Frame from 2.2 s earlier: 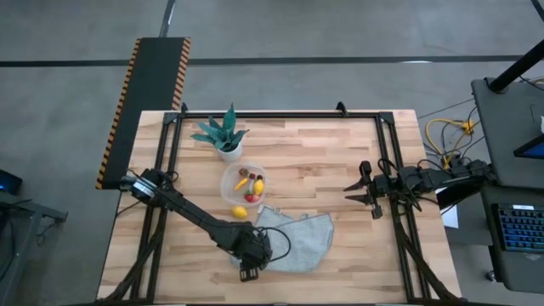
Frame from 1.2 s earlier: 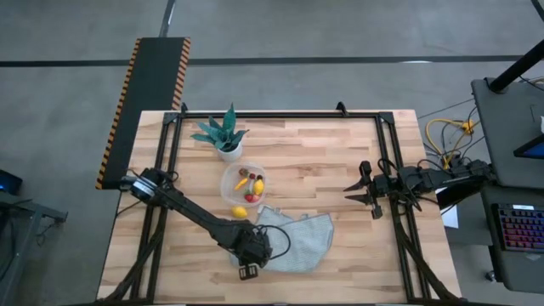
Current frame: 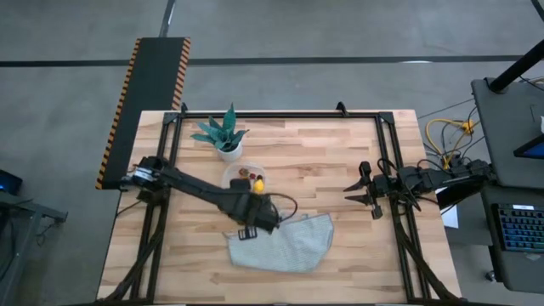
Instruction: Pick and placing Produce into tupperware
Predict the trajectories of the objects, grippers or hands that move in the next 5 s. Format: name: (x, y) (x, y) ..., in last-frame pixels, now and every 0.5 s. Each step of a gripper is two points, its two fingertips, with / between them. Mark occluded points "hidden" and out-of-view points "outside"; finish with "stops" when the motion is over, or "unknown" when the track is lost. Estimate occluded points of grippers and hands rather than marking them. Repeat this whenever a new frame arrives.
robot's left gripper: (247, 206)/(248, 210) (242, 181)/(242, 185) (238, 177)/(239, 179) (237, 177)/(237, 178) (248, 193)/(248, 195) (248, 211)/(247, 223) (242, 212)/(240, 224) (243, 217)/(240, 228) (242, 214)/(241, 225) (238, 211)/(244, 220) (238, 212)/(247, 216)

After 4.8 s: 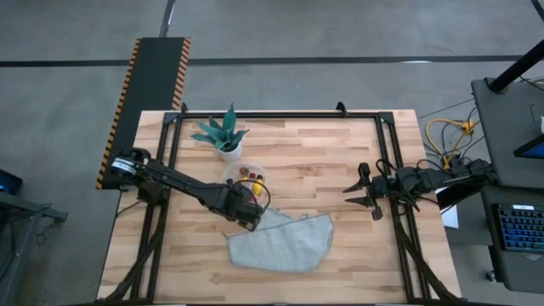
robot's left gripper: (238, 211)/(246, 217) (239, 208)/(250, 209) (254, 217)/(260, 225) (245, 220)/(245, 231) (248, 211)/(249, 223) (242, 210)/(244, 225) (242, 213)/(244, 229) (239, 213)/(243, 228) (238, 208)/(242, 223) (242, 206)/(245, 221) (248, 209)/(249, 225)

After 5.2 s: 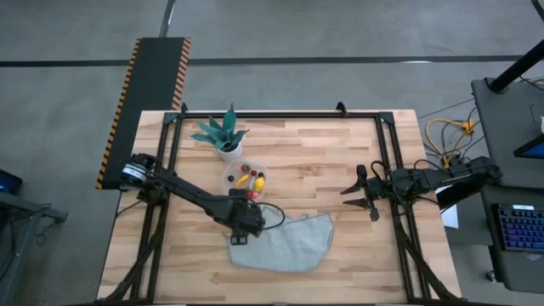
robot's left gripper: (247, 210)/(248, 226) (247, 212)/(247, 228) (245, 215)/(245, 230) (243, 215)/(243, 231) (244, 218)/(244, 228) (245, 217)/(245, 227) (248, 215)/(248, 225) (258, 197)/(259, 208) (252, 174)/(256, 185) (245, 168)/(248, 178) (240, 174)/(242, 184)

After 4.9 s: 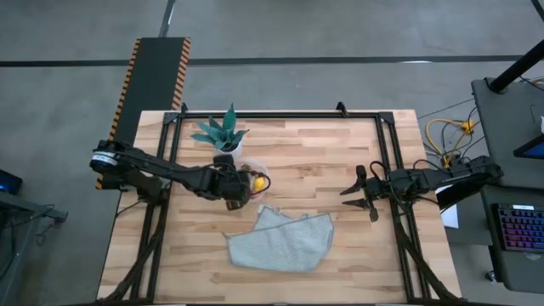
robot's left gripper: (240, 172)/(242, 182) (237, 178)/(239, 187) (238, 179)/(240, 189) (238, 178)/(241, 190) (256, 183)/(257, 193) (270, 179)/(270, 180) (252, 173)/(252, 173) (242, 172)/(242, 172) (226, 160)/(226, 160) (213, 176)/(213, 176) (210, 171)/(210, 171)
robot's right gripper: (342, 202)/(340, 195) (342, 202)/(340, 195) (342, 202)/(340, 195) (342, 202)/(340, 195) (342, 202)/(340, 195) (344, 194)/(342, 187) (343, 176)/(343, 173) (341, 184)/(340, 181) (343, 180)/(343, 178) stops

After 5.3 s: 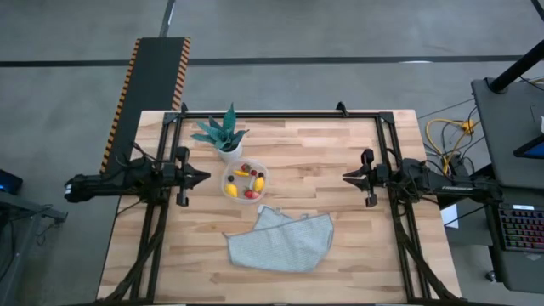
robot's left gripper: (209, 174)/(209, 174) (214, 181)/(214, 181) stops

